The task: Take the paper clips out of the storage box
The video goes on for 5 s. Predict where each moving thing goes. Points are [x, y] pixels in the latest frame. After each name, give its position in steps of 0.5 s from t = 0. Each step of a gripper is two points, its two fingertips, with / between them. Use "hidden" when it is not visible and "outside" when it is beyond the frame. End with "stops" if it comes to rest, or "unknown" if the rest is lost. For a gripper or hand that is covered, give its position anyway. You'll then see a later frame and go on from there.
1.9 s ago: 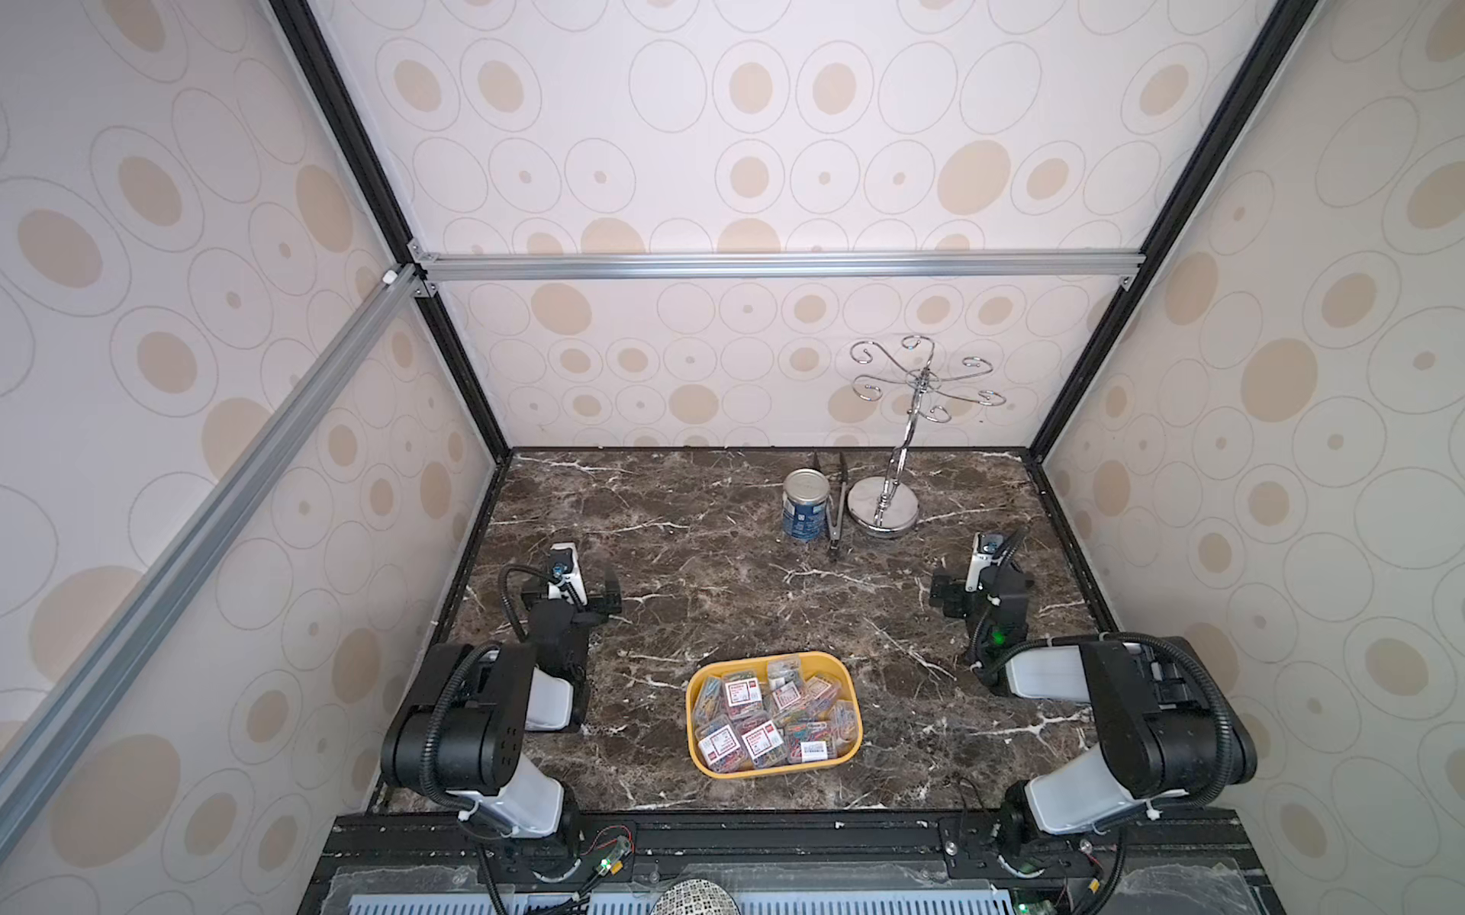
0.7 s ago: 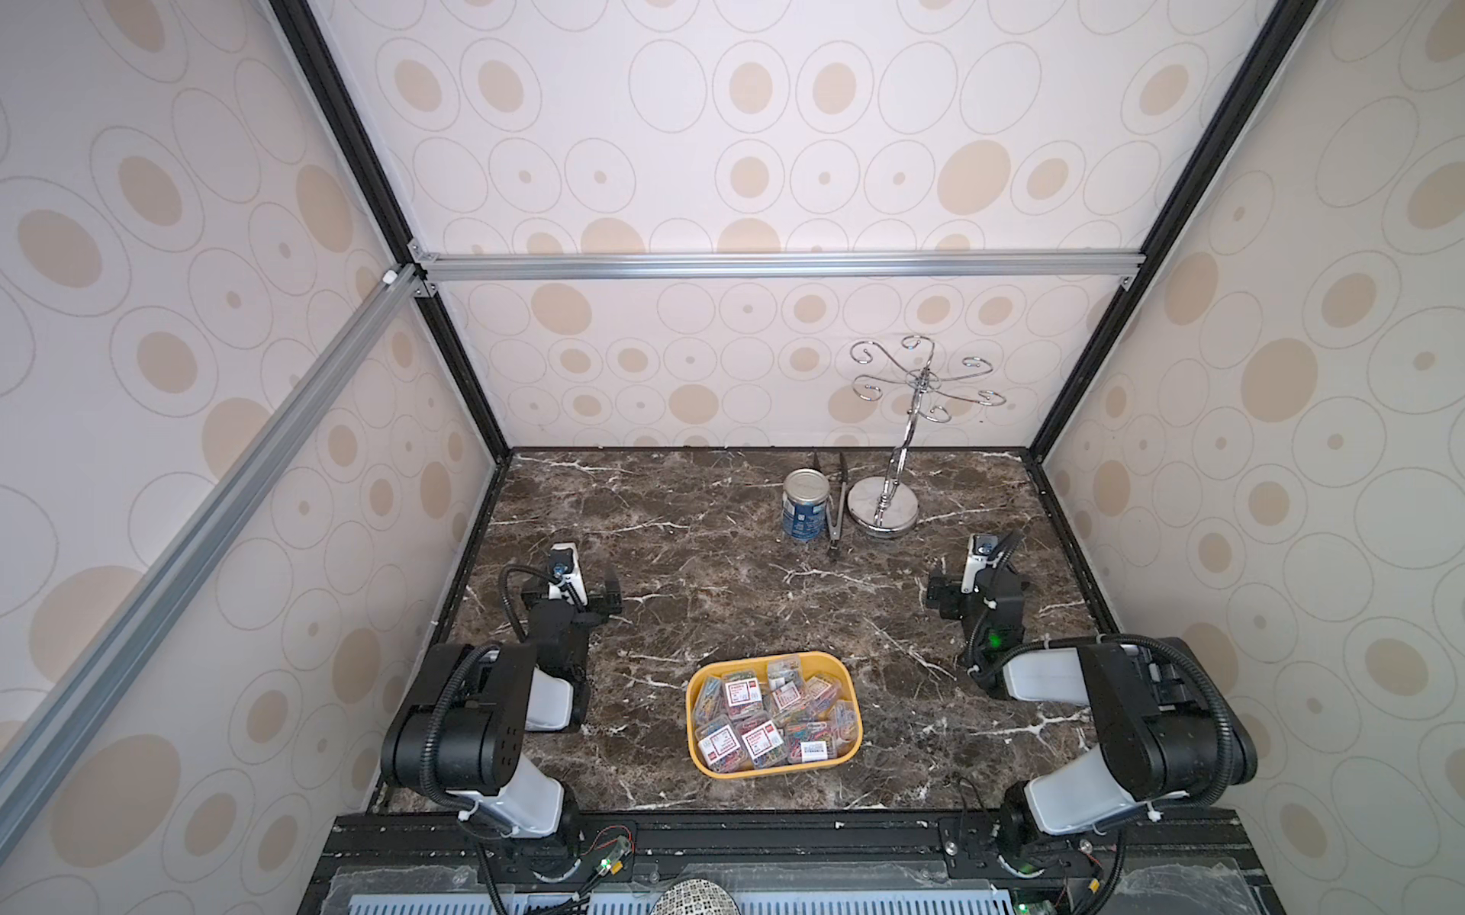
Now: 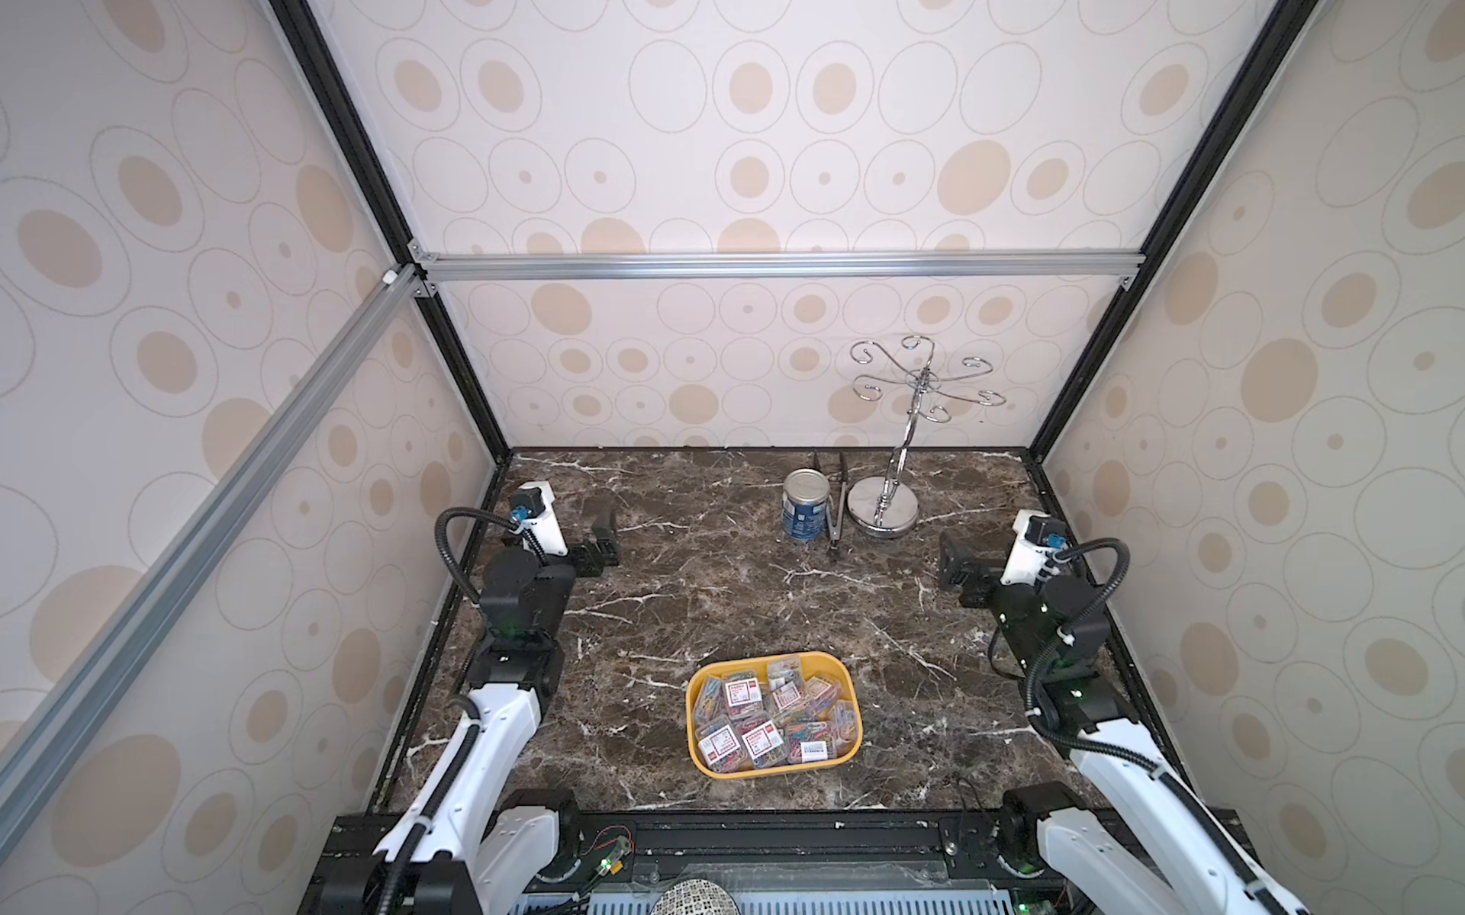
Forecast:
left gripper: [533, 512]/[611, 512] [533, 560]/[605, 570] [530, 595]/[595, 607] stops
right gripper: [945, 538]/[1023, 538] [940, 559]/[1010, 555] [827, 587]/[888, 580] [777, 656]/[826, 651] [771, 682]/[813, 679] [765, 684]/[806, 682] [762, 684]/[802, 682] [760, 684]/[794, 682] [765, 682]/[797, 680] [805, 667]/[837, 665] [845, 653]/[877, 652]

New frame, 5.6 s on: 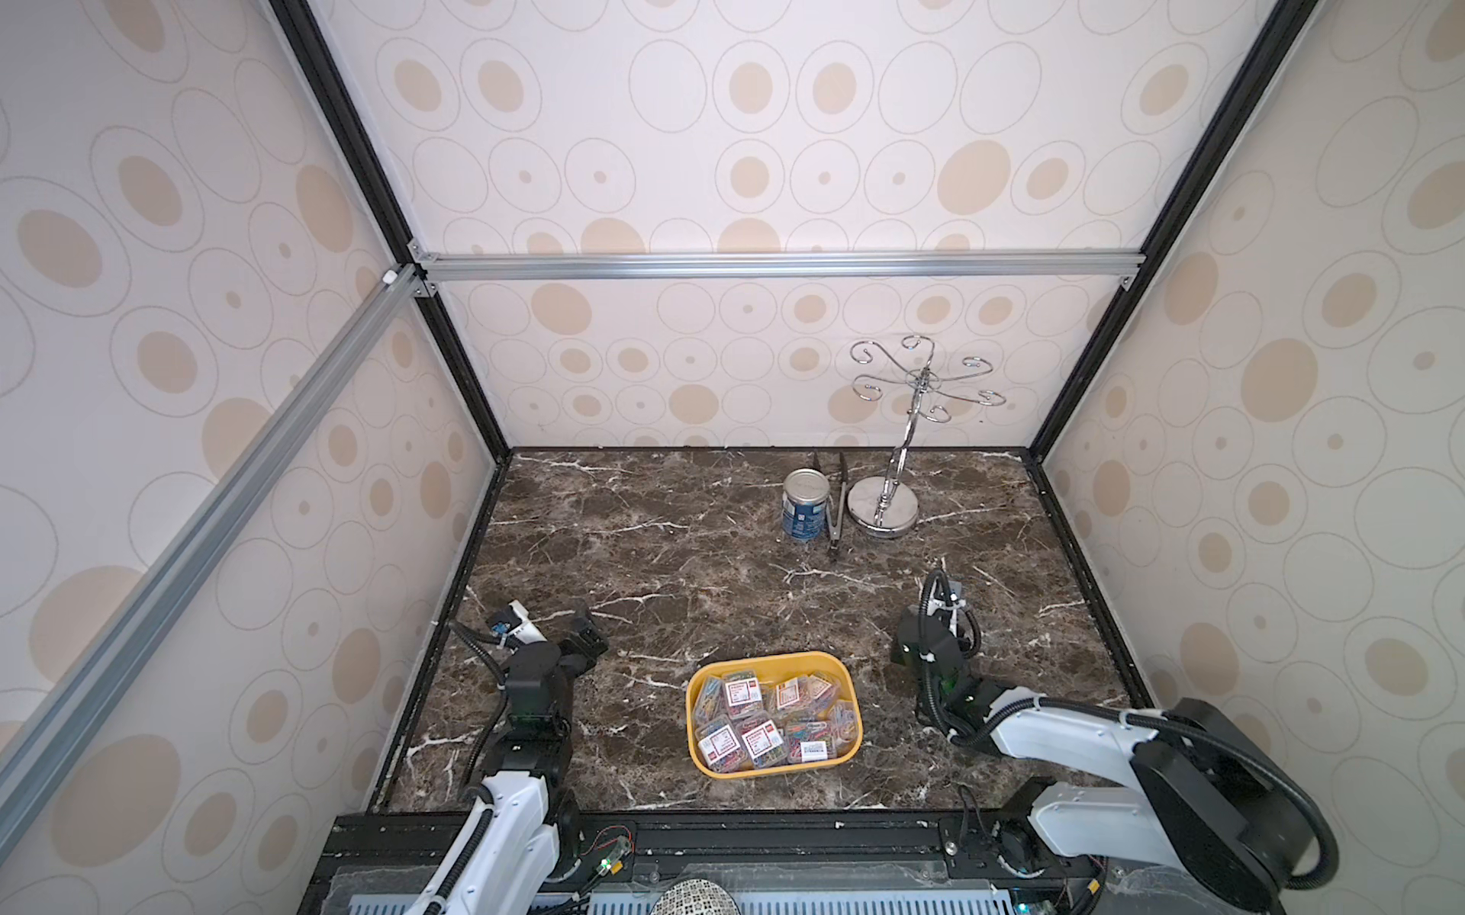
left gripper: [524, 599]/[584, 608] [524, 599]/[586, 610] [525, 602]/[587, 613] [533, 606]/[595, 615] [552, 602]/[616, 613] [648, 629]/[710, 638] [739, 656]/[784, 659] [768, 675]/[809, 670] [774, 689]/[813, 682] [765, 691]/[808, 675] [769, 709]/[803, 707]
right gripper: [895, 636]/[927, 636] [884, 624]/[916, 626] [885, 615]/[923, 617] [900, 579]/[943, 574] [881, 547]/[927, 538] [872, 551]/[920, 542] [865, 558]/[913, 549] [860, 569]/[907, 560] [879, 588]/[923, 579] [909, 608]/[950, 602] [925, 608]/[968, 608]

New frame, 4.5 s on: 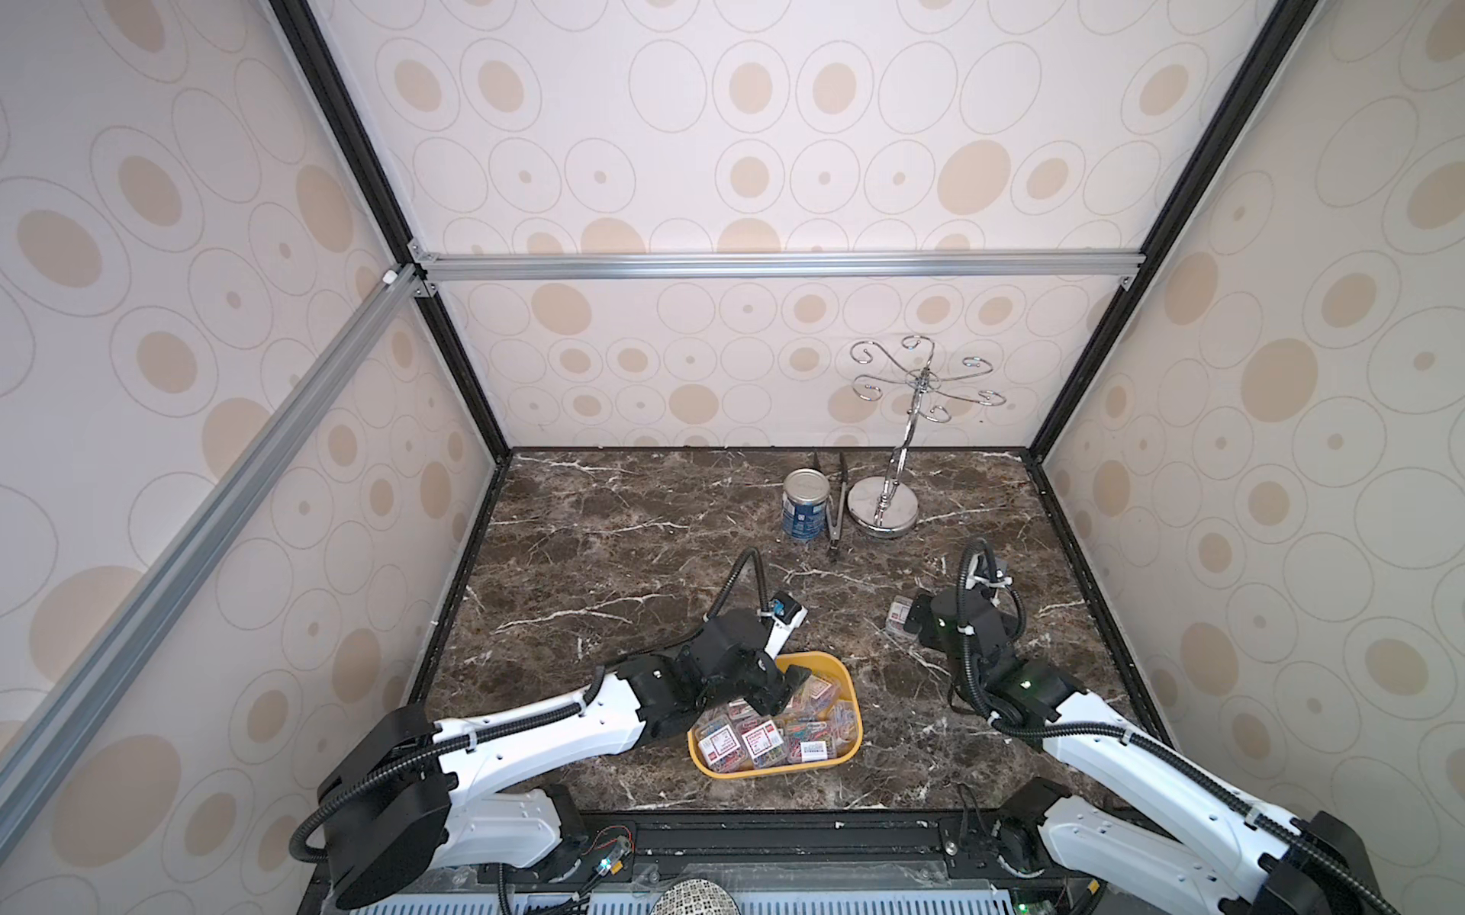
left gripper: [765, 691]/[808, 675] [769, 709]/[803, 707] [778, 705]/[813, 711] [777, 702]/[811, 707] [775, 700]/[809, 702] [774, 697]/[808, 697] [774, 696]/[805, 695] [774, 693]/[804, 691] [774, 688]/[805, 686] [760, 671]/[792, 670] [695, 617]/[727, 621]

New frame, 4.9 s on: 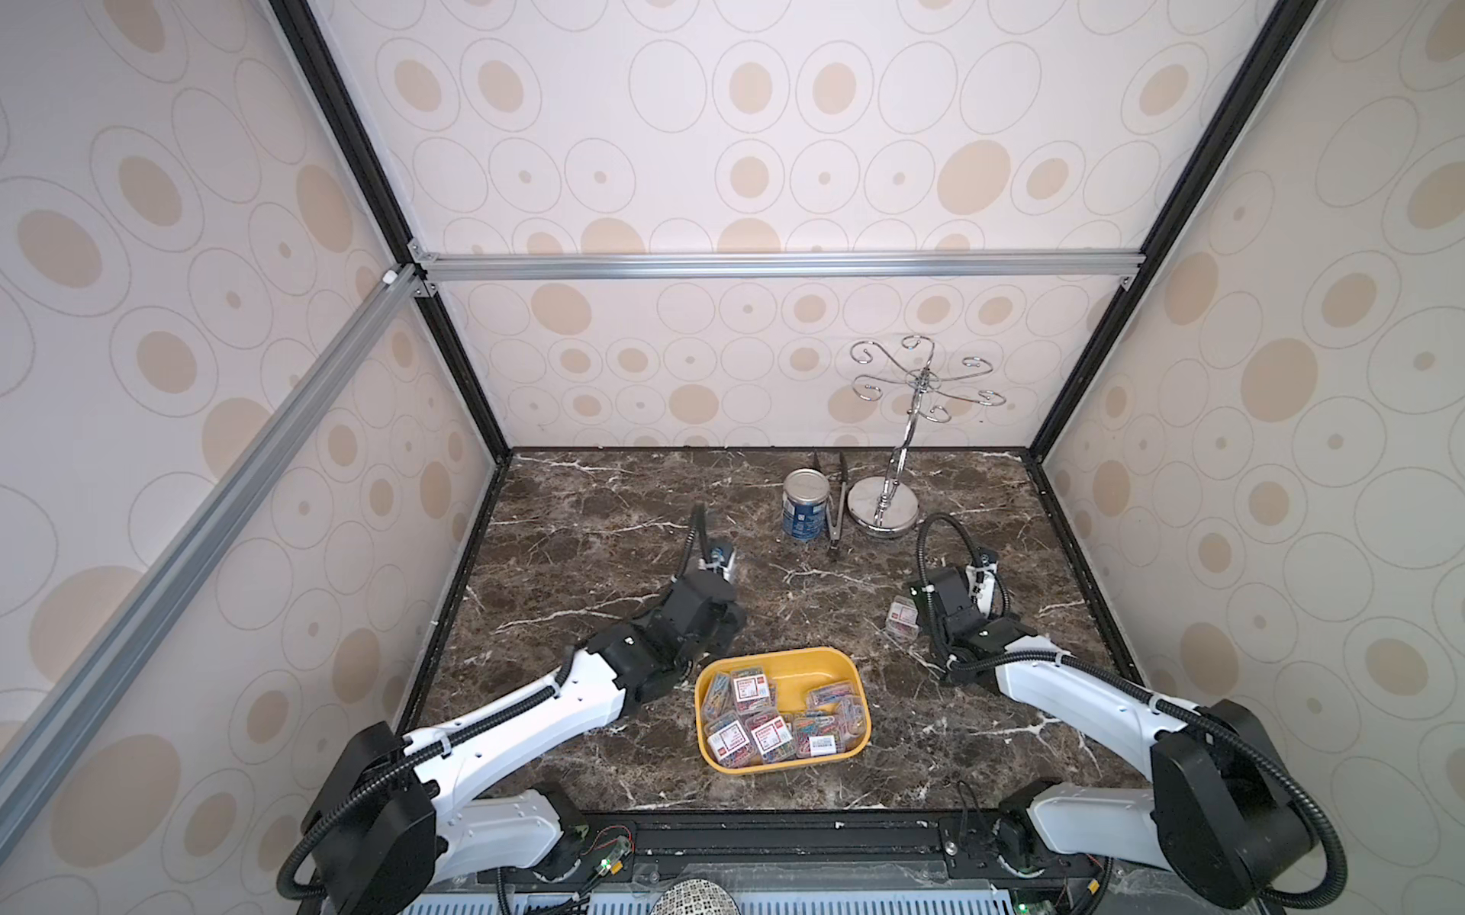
clear paper clip box: hidden hidden hidden hidden hidden hidden [618, 581] hidden [648, 595] stops
left gripper: [705, 620]/[737, 624] [654, 604]/[686, 609] [624, 594]/[657, 598] [629, 589]/[661, 593] [632, 584]/[668, 588] [619, 577]/[668, 584] [579, 578]/[633, 585] [594, 573]/[645, 578] [633, 557]/[678, 561] [608, 574]/[657, 580] [589, 581]/[637, 586]
right gripper: [913, 599]/[957, 599] [910, 596]/[954, 596] [903, 594]/[947, 593] [895, 592]/[938, 590] [895, 592]/[938, 590] [895, 592]/[938, 590] [896, 600]/[938, 595] [894, 634]/[929, 619] [868, 658]/[906, 650] [819, 676]/[858, 673] [826, 698]/[863, 697]

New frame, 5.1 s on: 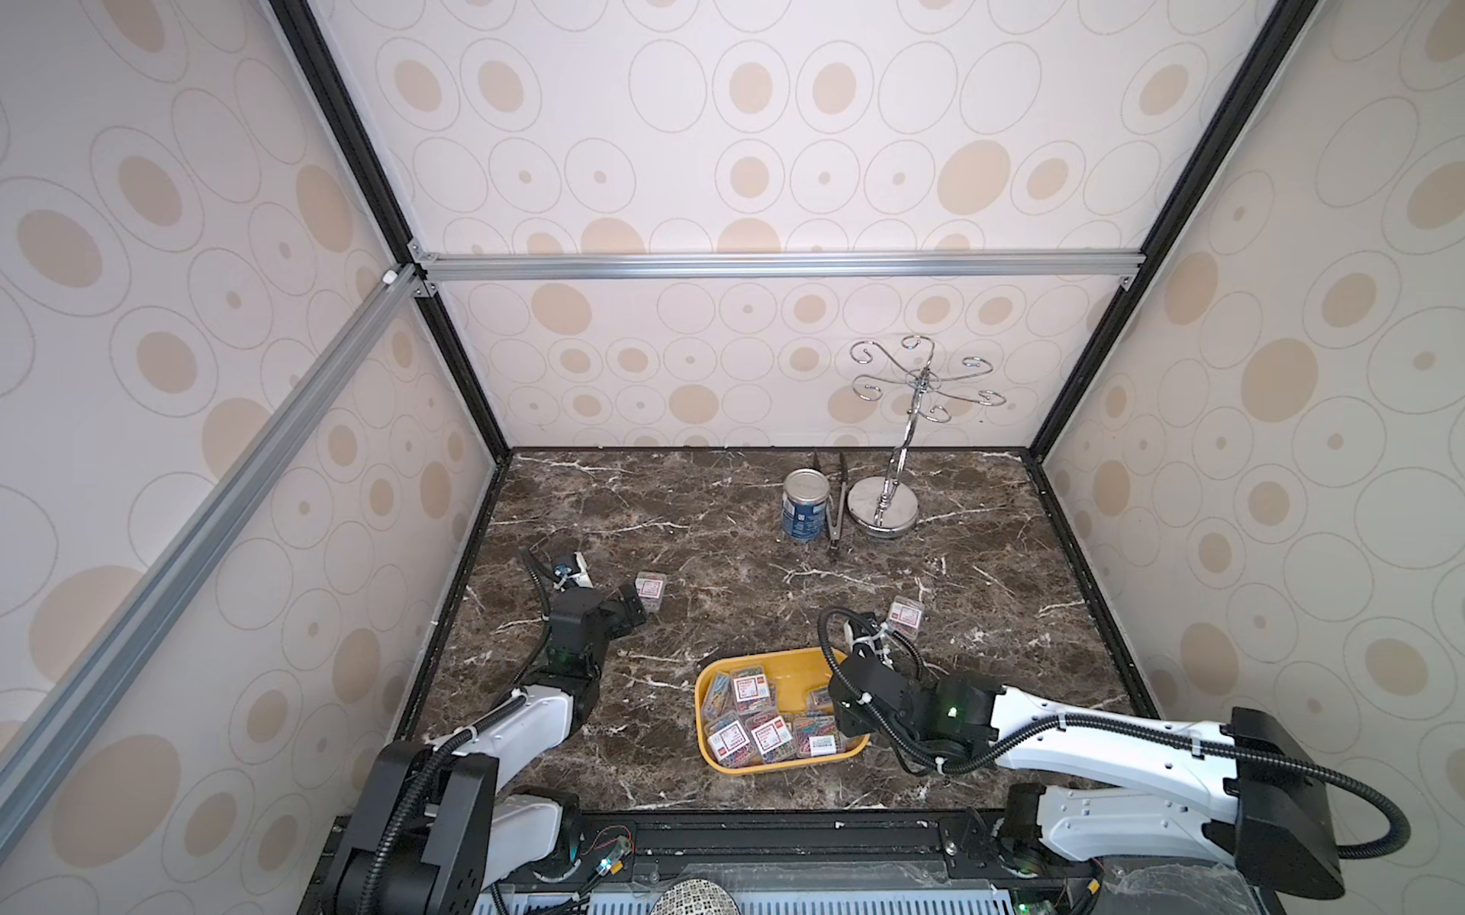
right gripper: [831, 702]/[868, 702] [825, 713]/[863, 711] [829, 714]/[865, 711] [829, 716]/[865, 711] [833, 718]/[865, 714] [829, 718]/[861, 714] [831, 714]/[863, 710] [846, 677]/[872, 683] [869, 617]/[881, 641] [877, 592]/[884, 619] [859, 586]/[867, 614]

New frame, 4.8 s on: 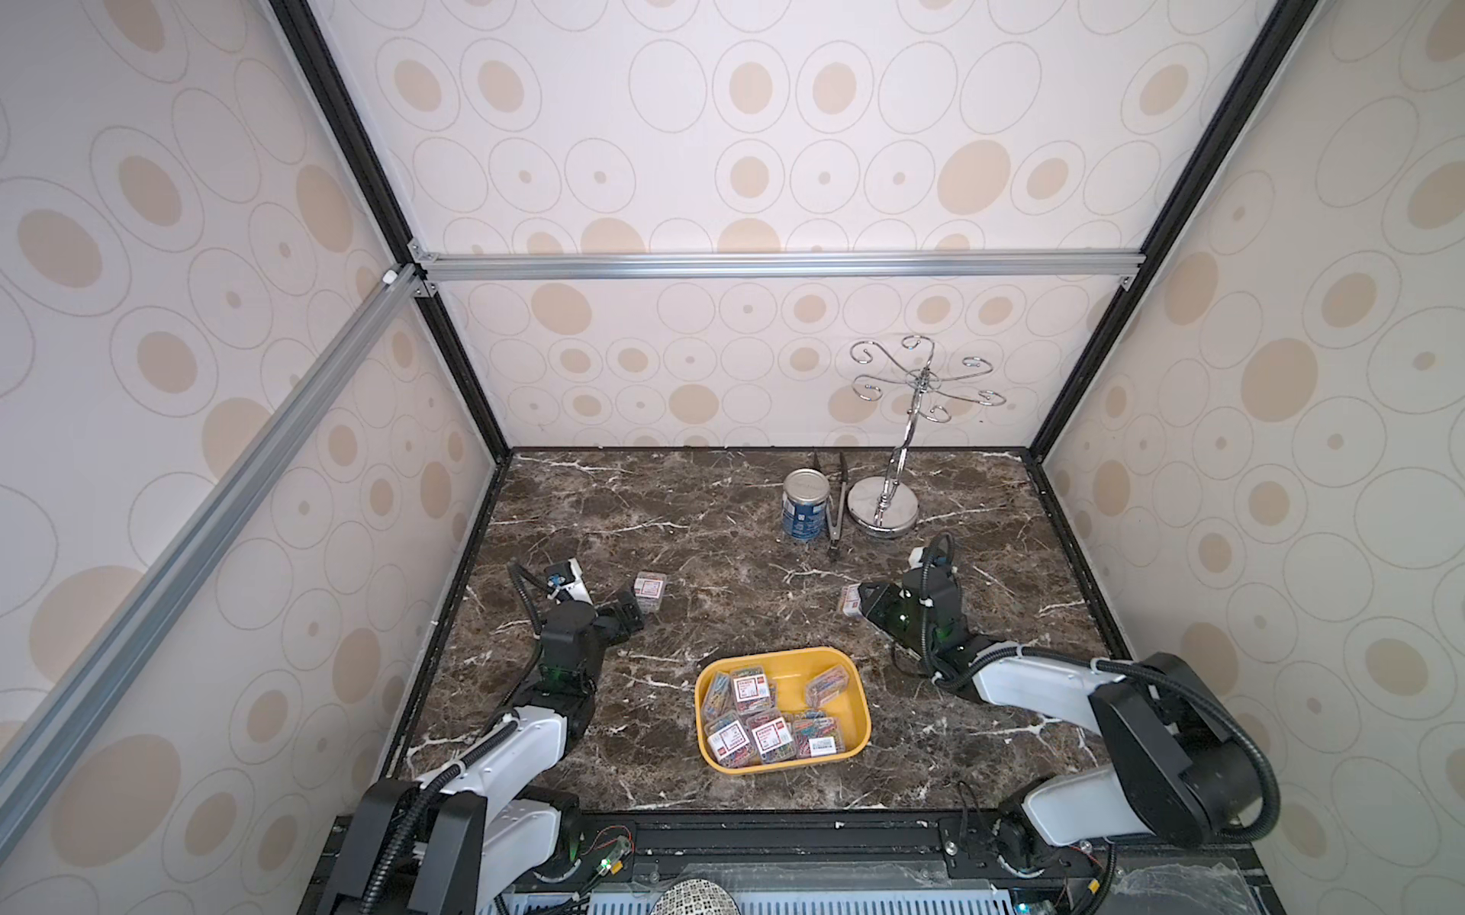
left gripper: [581, 588]/[630, 592] [581, 588]/[630, 592] [581, 588]/[630, 592] [572, 595]/[628, 604] [571, 606]/[630, 616] [588, 622]/[648, 629] [633, 627]/[693, 631] [694, 640]/[748, 644] [733, 673]/[779, 677] [745, 693]/[789, 695] [755, 699]/[798, 703]
right gripper: [861, 588]/[868, 615] [856, 583]/[865, 613] [865, 558]/[872, 586] [761, 543]/[775, 568] [688, 540]/[711, 561] [689, 531]/[715, 551] [726, 516]/[750, 538] [791, 526]/[815, 551] [874, 561]/[904, 577] [908, 596]/[945, 600] [905, 597]/[944, 602]

